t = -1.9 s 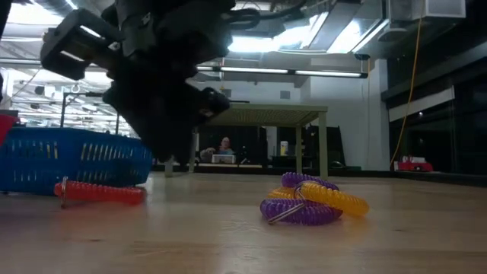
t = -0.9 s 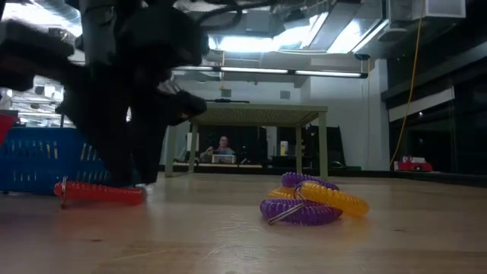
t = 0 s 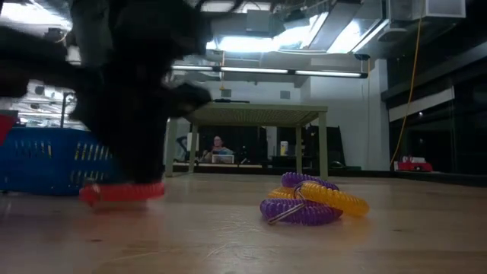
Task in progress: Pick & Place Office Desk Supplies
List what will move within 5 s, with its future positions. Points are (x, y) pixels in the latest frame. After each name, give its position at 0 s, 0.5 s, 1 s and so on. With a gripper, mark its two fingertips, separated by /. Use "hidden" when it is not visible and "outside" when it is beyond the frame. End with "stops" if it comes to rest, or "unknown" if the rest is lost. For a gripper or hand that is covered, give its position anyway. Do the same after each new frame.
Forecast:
red coil keychain: (122, 193) (149, 111) hidden hidden hidden hidden hidden hidden hidden hidden hidden
purple coil keychain: (301, 211) (301, 211) (301, 211) (301, 211) (301, 211) (301, 211) (301, 211) (301, 211) (295, 212) (232, 166) (148, 94)
yellow coil keychain: (333, 199) (333, 199) (333, 199) (333, 199) (333, 199) (333, 199) (333, 199) (333, 199) (330, 200) (326, 205) (327, 211)
left gripper: (140, 192)/(152, 190) (148, 81)/(156, 78) outside outside outside outside (227, 173)/(263, 164) (240, 198)/(277, 186) (254, 224)/(282, 212) (199, 171)/(213, 165) (116, 91)/(129, 85)

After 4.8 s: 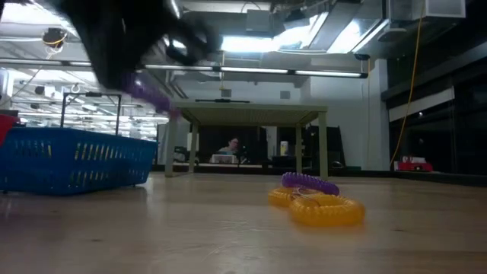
yellow coil keychain: (298, 197) (298, 197) (298, 197) (298, 197) (298, 197) (298, 197) (294, 197) (290, 196) (284, 197) (254, 173) (203, 112)
purple coil keychain: (310, 184) (310, 184) (310, 184) (310, 184) (310, 184) (310, 184) (309, 185) (307, 185) (304, 186) (299, 188) (298, 189)
left gripper: (116, 91)/(129, 85) outside outside outside (147, 66)/(170, 75) (219, 155)/(242, 151) (253, 197)/(274, 187) (260, 203)/(280, 193) (258, 203)/(274, 195) (230, 175)/(240, 168) (180, 100)/(191, 94)

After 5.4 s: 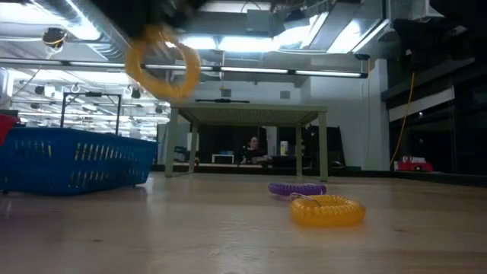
yellow coil keychain: (162, 63) (23, 42) hidden hidden hidden hidden hidden hidden hidden hidden hidden
purple coil keychain: (297, 190) (297, 190) (297, 190) (297, 190) (297, 190) (297, 190) (297, 191) (232, 138) (193, 106) hidden hidden
left gripper: (139, 40)/(152, 34) outside outside outside (170, 91)/(185, 97) (232, 164)/(247, 160) (275, 199)/(288, 193) (212, 138)/(223, 133) (175, 100)/(185, 97) outside outside

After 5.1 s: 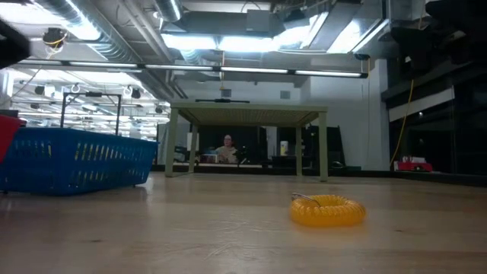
yellow coil keychain: (327, 211) (327, 211) (327, 211) (327, 211) (327, 211) (327, 211) (327, 211) (327, 211) (327, 208) (325, 205) (310, 195)
left gripper: outside outside outside (212, 81)/(218, 76) (266, 136)/(261, 130) (310, 177)/(297, 171) (313, 179)/(301, 172) (317, 188)/(304, 179) (356, 202)/(331, 191) (375, 211)/(347, 199) (356, 203)/(337, 193)
right gripper: (391, 30)/(425, 8) (391, 30)/(425, 8) (391, 30)/(425, 8) (391, 31)/(425, 8) (392, 32)/(427, 8) (393, 33)/(429, 8) outside (430, 12)/(466, 0) (429, 28)/(465, 1) (430, 29)/(467, 3) (431, 26)/(468, 4)

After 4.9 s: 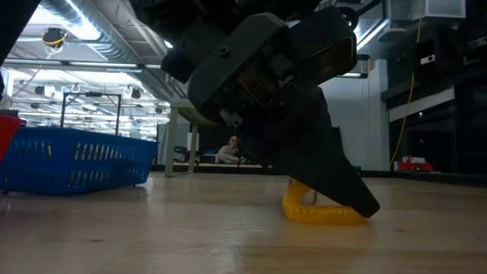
yellow coil keychain: (321, 203) (265, 138) (186, 49) (120, 3) hidden hidden hidden hidden hidden hidden hidden
left gripper: (373, 214)/(351, 202) (299, 142)/(288, 137) (223, 55)/(216, 54) (161, 11)/(155, 14) outside outside outside outside outside outside outside

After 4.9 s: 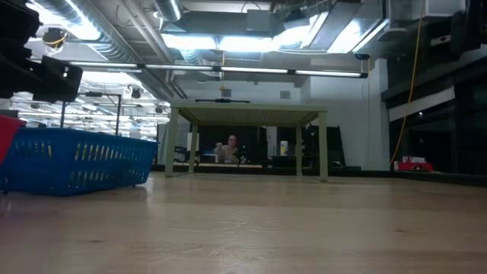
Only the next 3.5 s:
left gripper: outside (64, 30)/(59, 33) (78, 19)/(73, 22) (93, 8)/(87, 11) stops

